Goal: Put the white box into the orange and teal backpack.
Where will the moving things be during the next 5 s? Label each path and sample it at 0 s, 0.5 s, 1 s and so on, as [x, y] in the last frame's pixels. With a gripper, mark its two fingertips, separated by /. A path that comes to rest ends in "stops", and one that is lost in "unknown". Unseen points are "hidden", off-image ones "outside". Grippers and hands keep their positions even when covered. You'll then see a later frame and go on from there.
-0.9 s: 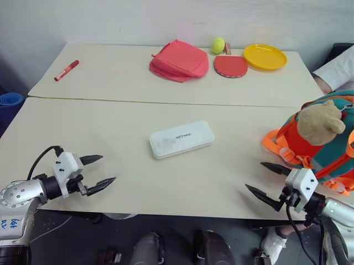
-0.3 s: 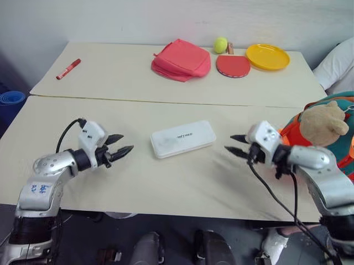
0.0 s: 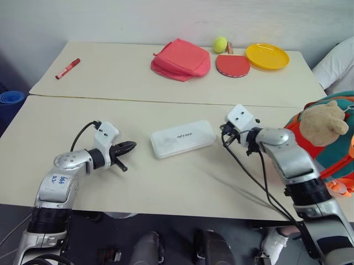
white rectangular box: [183, 139] [183, 140] [181, 157] [185, 165] [186, 168] [187, 166] [185, 160] [191, 148] [190, 158] [171, 151] [141, 135]
orange and teal backpack: [326, 141] [326, 141] [326, 141] [326, 141] [326, 141] [326, 141] [326, 141] [326, 141] [326, 140] [313, 137] [264, 148]
tan plush bear zipper charm: [320, 123] [320, 123] [320, 123] [320, 123] [320, 123] [320, 123] [320, 123] [320, 123] [319, 121] [284, 114] [228, 147]
left gripper: [136, 143]/[137, 145] [150, 144]/[151, 146] [147, 152]/[147, 155] [138, 169]/[137, 170] [151, 165]/[145, 170] [169, 155]/[162, 163] [175, 157]/[171, 161] [175, 150]/[171, 154] [173, 160]/[169, 162] [157, 154]/[153, 156] [131, 139]/[129, 143]
right gripper: [221, 126]/[220, 128] [213, 131]/[213, 134] [216, 161]/[216, 163] [227, 176]/[227, 178] [227, 173]/[227, 175] [221, 163]/[221, 165] [232, 168]/[227, 171] [290, 177]/[270, 187] [307, 156]/[294, 160] [271, 142]/[264, 144] [235, 176]/[231, 180]

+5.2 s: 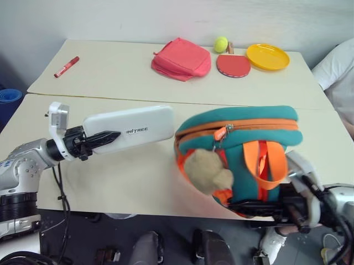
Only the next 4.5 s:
white rectangular box: [129, 129] [102, 97] [143, 121] [177, 136] hidden hidden hidden hidden hidden hidden
orange and teal backpack: [236, 156] [231, 149] [234, 150] [239, 150] [244, 146] [240, 142] [239, 142] [238, 141] [238, 138] [241, 135]
tan plush bear zipper charm: [206, 172] [216, 173] [214, 171] [214, 169] [210, 159] [198, 153] [201, 153] [195, 144] [163, 120] [171, 157]
left gripper: [121, 133]/[119, 137] [91, 107]/[92, 114] [130, 127]/[131, 128] [176, 141]/[176, 137] [211, 145]/[214, 135] [168, 146]/[174, 118] [182, 154]/[184, 132] [186, 151]/[185, 135] [155, 123]/[155, 113] [166, 161]/[164, 153]
right gripper: [230, 201]/[227, 206] [232, 184]/[230, 188] [230, 183]/[228, 186] [229, 182]/[226, 185] [225, 171]/[222, 175] [216, 166]/[213, 169] [216, 165]/[213, 168] [219, 162]/[217, 165] [237, 153]/[234, 155] [244, 146]/[241, 147]

